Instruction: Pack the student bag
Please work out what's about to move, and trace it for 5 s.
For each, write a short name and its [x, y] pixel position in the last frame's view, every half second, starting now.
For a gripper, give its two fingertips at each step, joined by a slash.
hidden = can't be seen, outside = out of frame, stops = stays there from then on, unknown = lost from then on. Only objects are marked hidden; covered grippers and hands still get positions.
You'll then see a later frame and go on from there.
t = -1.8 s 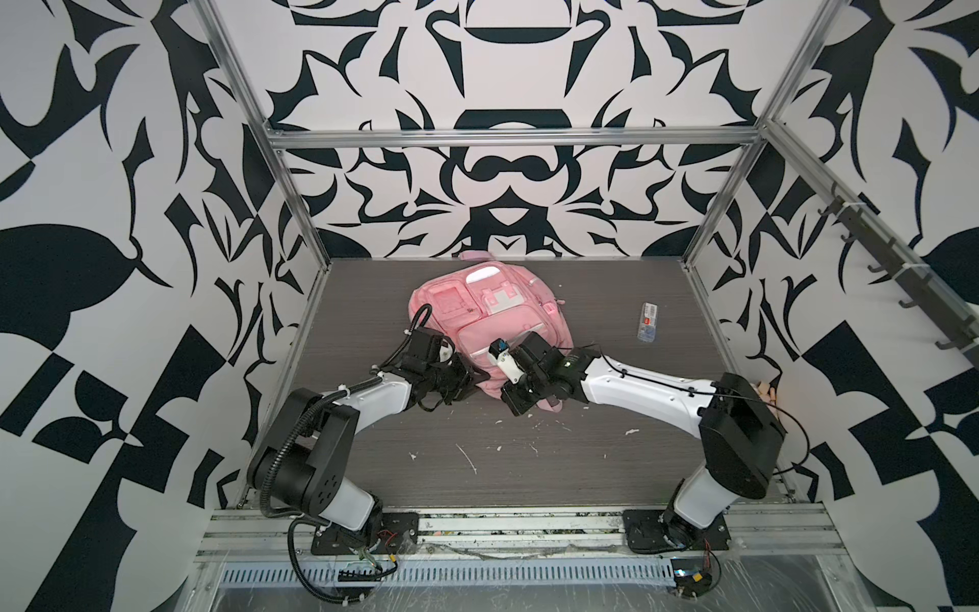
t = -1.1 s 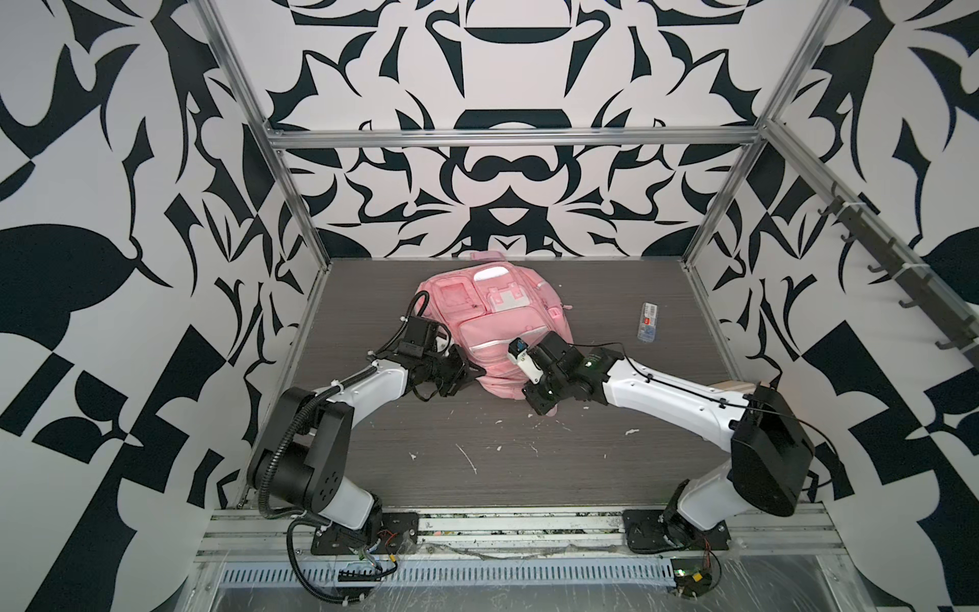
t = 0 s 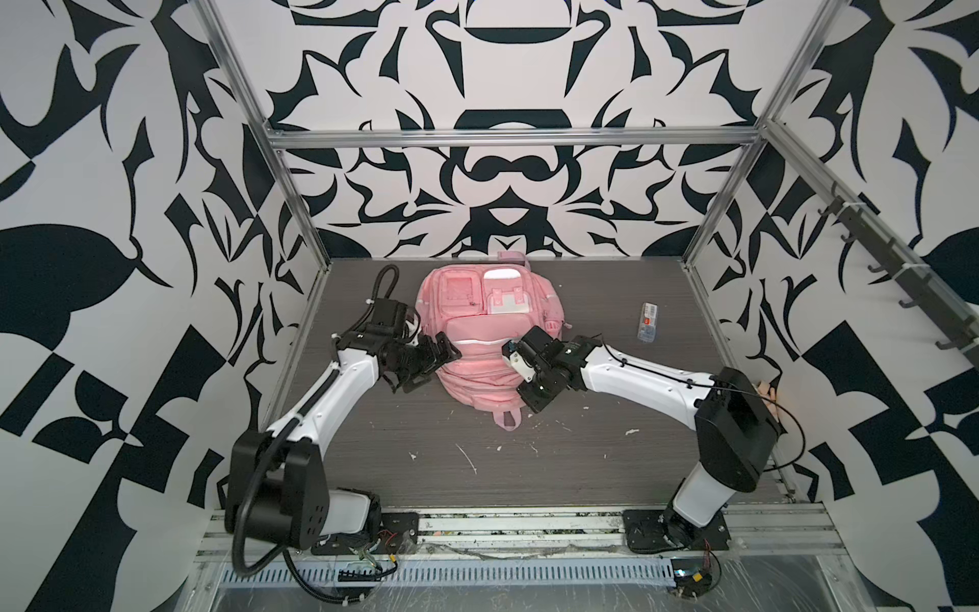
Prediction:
peach pencil case: [730, 410] [730, 410] [730, 410] [730, 410] [730, 410] [730, 410] [730, 410] [730, 410] [730, 410] [727, 411] [713, 396]
robot's left gripper: [431, 378]/[461, 356] [457, 409]/[476, 380] [474, 396]/[474, 395] [467, 391]/[468, 390] [459, 391]/[460, 390] [450, 395]/[451, 395] [449, 411]/[460, 401] [428, 412]/[462, 398] [452, 369]/[483, 357] [459, 355]/[489, 343] [459, 350]/[489, 335]
robot's right gripper: [528, 397]/[529, 396] [498, 411]/[499, 410] [504, 409]/[506, 408] [547, 391]/[549, 391] [574, 368]/[575, 368] [572, 359]/[592, 356] [610, 344]/[637, 347] [667, 355]/[701, 376] [703, 392]/[734, 422] [699, 405]/[726, 434] [681, 388]/[703, 417]

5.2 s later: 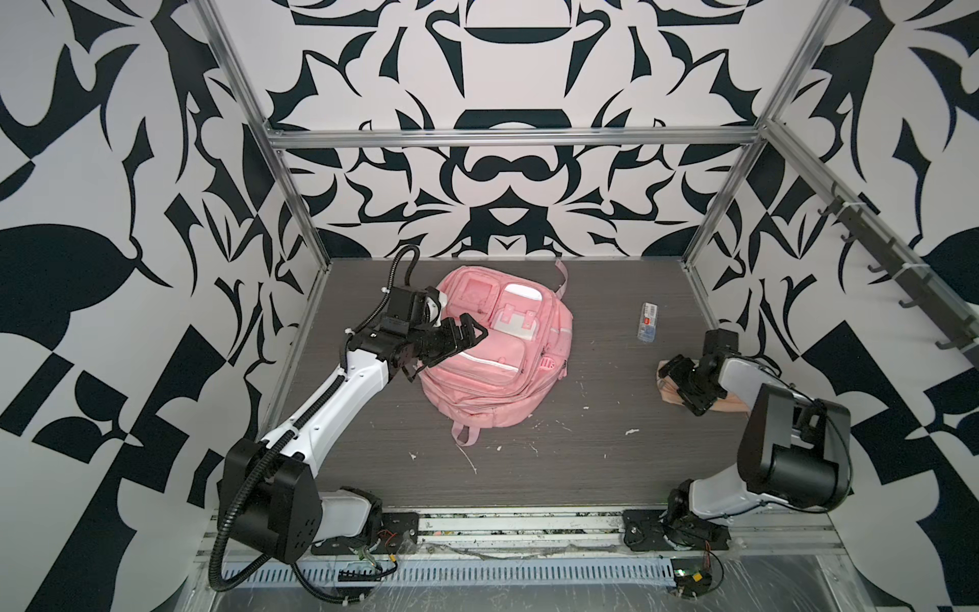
pink backpack: [494, 344] [494, 344] [494, 344] [494, 344] [493, 345] [491, 346] [489, 347] [492, 351] [500, 358] [507, 361] [511, 361]
peach pencil case: [707, 389] [686, 380] [666, 372] [646, 364] [646, 364] [646, 364] [646, 364] [646, 364] [648, 364] [652, 363] [659, 361]
robot's left gripper: [457, 348]/[486, 333] [452, 351]/[482, 335] [458, 356]/[486, 342] [461, 367]/[482, 352] [464, 369]/[485, 352] [464, 374]/[486, 355] [466, 378]/[486, 358] [467, 381]/[486, 360] [469, 381]/[485, 357] [432, 301]/[455, 283] [472, 311]/[492, 305]
robot's right gripper: [660, 377]/[682, 403] [609, 370]/[633, 392] [582, 351]/[610, 358] [550, 343]/[565, 335] [543, 354]/[554, 343] [538, 355]/[543, 348] [543, 368]/[544, 365] [544, 367]/[545, 365] [530, 414]/[531, 413] [542, 407]/[543, 406] [546, 404]/[548, 403]

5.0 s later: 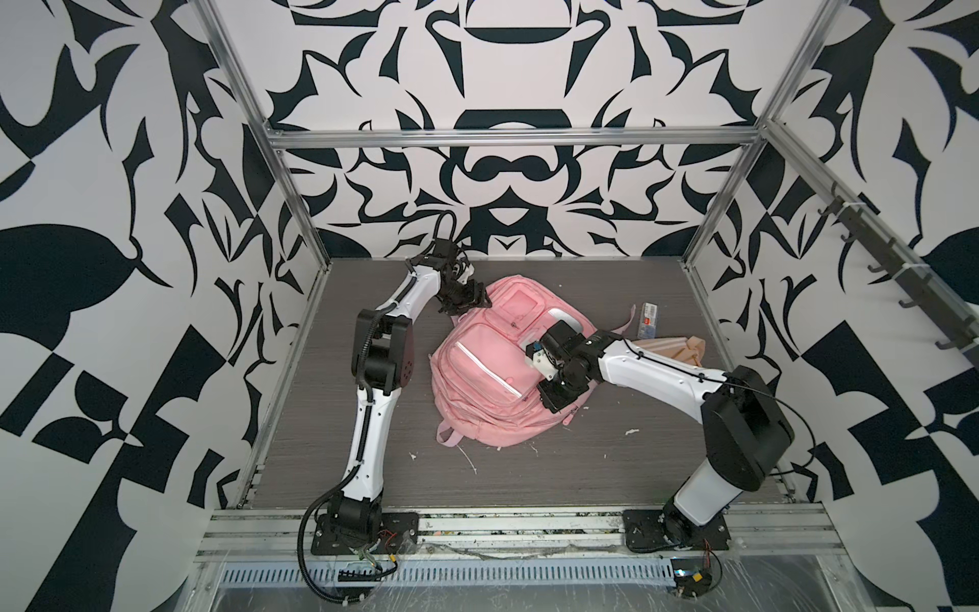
pink backpack: [511, 361] [502, 371] [484, 376] [469, 379] [469, 367] [483, 344] [474, 340] [474, 338] [474, 337] [477, 337] [487, 337]
robot's left gripper: [472, 311]/[492, 305] [464, 329]/[466, 328] [423, 348]/[424, 345] [419, 346]/[419, 343] [409, 345]/[410, 340] [438, 361]/[470, 347] [471, 354]/[499, 361] [476, 356]/[489, 363] [482, 359]/[492, 365] [499, 352]/[500, 353] [513, 321]/[515, 321]
robot's right gripper: [546, 404]/[548, 403] [556, 402]/[558, 401] [536, 411]/[537, 409] [514, 437]/[514, 436] [504, 425]/[505, 424] [537, 366]/[538, 365] [532, 363]/[533, 362] [533, 361]/[534, 360] [535, 355]/[536, 354] [542, 350]/[543, 349] [520, 368]/[521, 366]

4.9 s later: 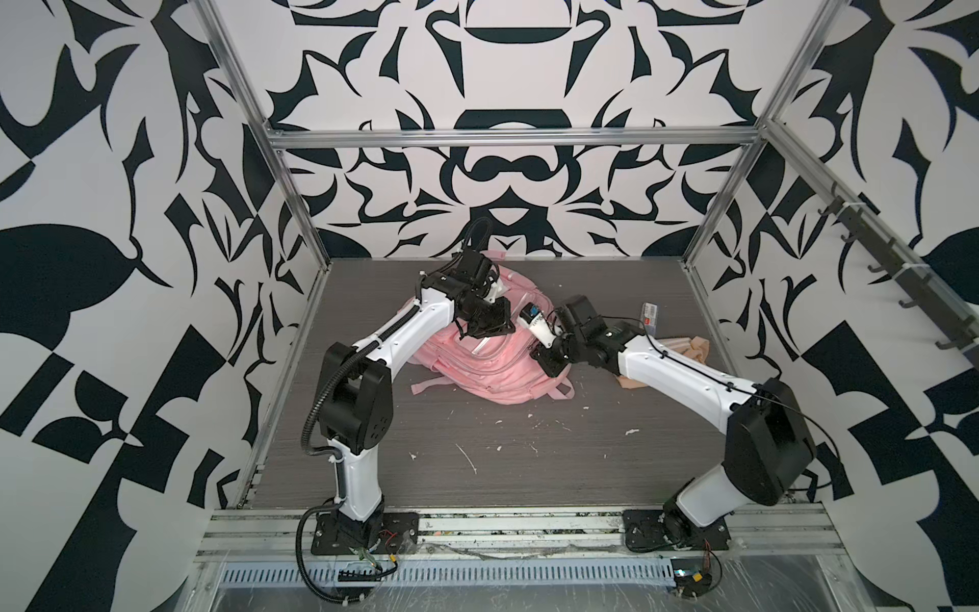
robot's left gripper: [512, 330]/[513, 329] [520, 313]/[521, 312] [515, 310]/[516, 308] [517, 303]/[518, 301] [516, 309]/[516, 307] [503, 306]/[504, 305] [511, 303]/[512, 302] [506, 310]/[513, 301] [479, 389]/[498, 381] [488, 377]/[504, 372] [499, 376]/[501, 375]
robot's right gripper: [531, 356]/[532, 355] [503, 375]/[504, 374] [481, 372]/[482, 371] [475, 366]/[477, 364] [483, 378]/[490, 371] [562, 348]/[579, 348] [523, 310]/[542, 314] [518, 311]/[519, 312] [514, 307]/[516, 308] stops

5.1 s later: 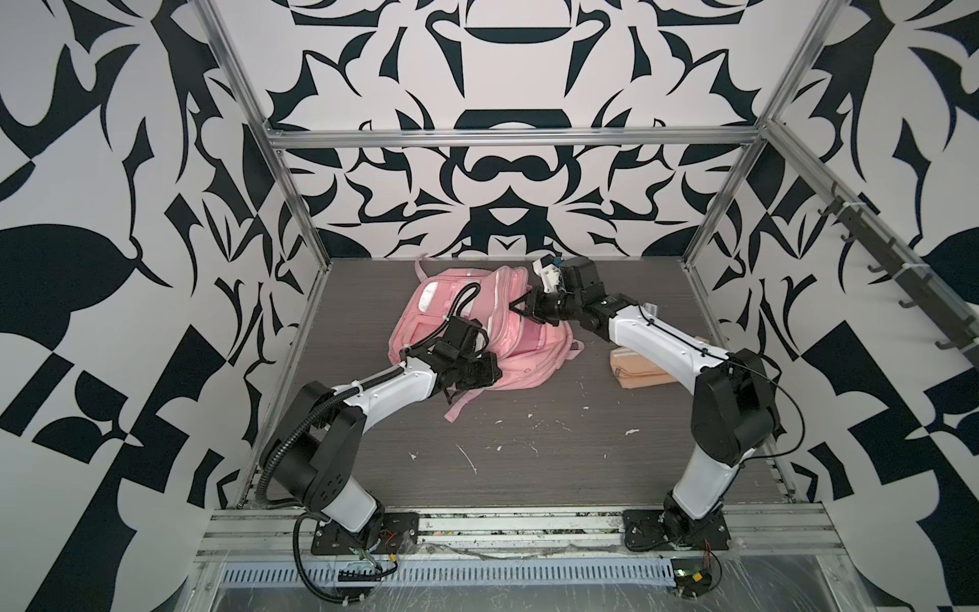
pink backpack: [482, 334] [482, 334] [489, 335] [489, 337] [485, 335] [485, 335] [487, 336] [488, 337] [494, 337] stops
robot's left gripper: [498, 374]/[500, 374] [467, 377]/[469, 376] [458, 367]/[494, 364] [485, 329]/[521, 324] [497, 331]/[536, 341] [511, 332]/[514, 332] [504, 330]/[508, 331] [508, 331]/[512, 331] stops
robot's right gripper: [509, 307]/[511, 308] [520, 308]/[521, 308] [524, 307]/[525, 308] [517, 309]/[519, 310] [514, 307]/[516, 308] [512, 307]/[516, 309] [534, 300]/[551, 312] [644, 318]/[662, 340] [661, 359]/[675, 385] [663, 365]/[674, 386] [671, 374]/[672, 376]

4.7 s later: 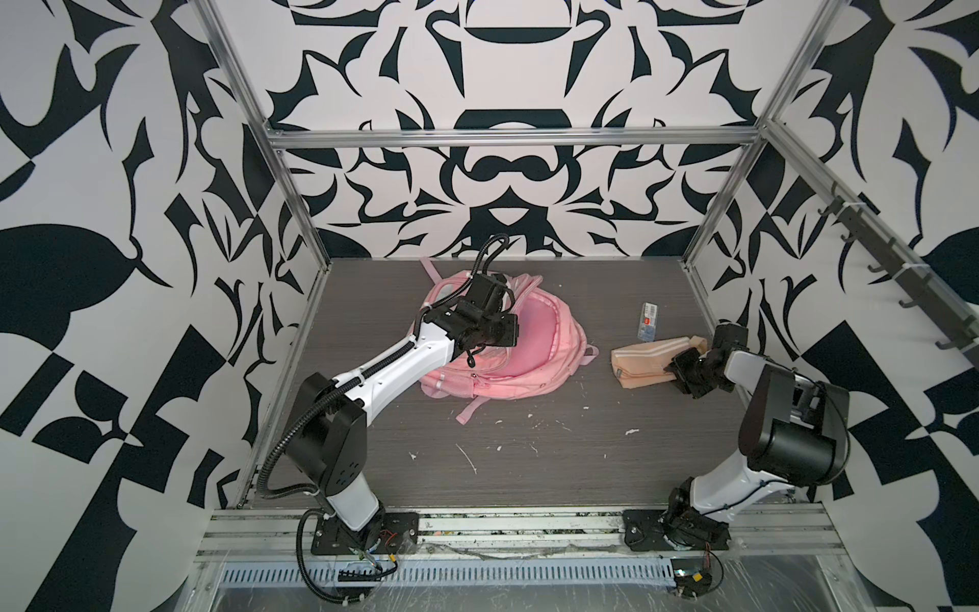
pink backpack: [497, 338] [502, 343] [506, 352] [512, 355] [516, 356] [515, 353] [511, 352] [508, 351] stops
peach pencil case: [661, 361] [667, 361] [627, 334] [565, 334] [515, 343] hidden hidden hidden hidden hidden hidden
robot's left gripper: [513, 331]/[517, 332] [511, 329]/[515, 329] [505, 326]/[509, 326] [508, 322]/[511, 322] [511, 323]/[515, 322] [517, 320]/[521, 319] [523, 325]/[526, 324] [520, 323]/[523, 322] [502, 314]/[505, 313] [515, 328]/[518, 327] [530, 338]/[549, 333]
robot's right gripper: [667, 369]/[672, 381] [678, 371]/[679, 372] [646, 342]/[647, 343] [569, 321]/[570, 322] [520, 341]/[521, 341] [499, 337]/[500, 338] [489, 338]/[490, 339] [488, 335]/[497, 340] [497, 327]/[526, 335] [560, 326]/[594, 339] [566, 342]/[603, 347]

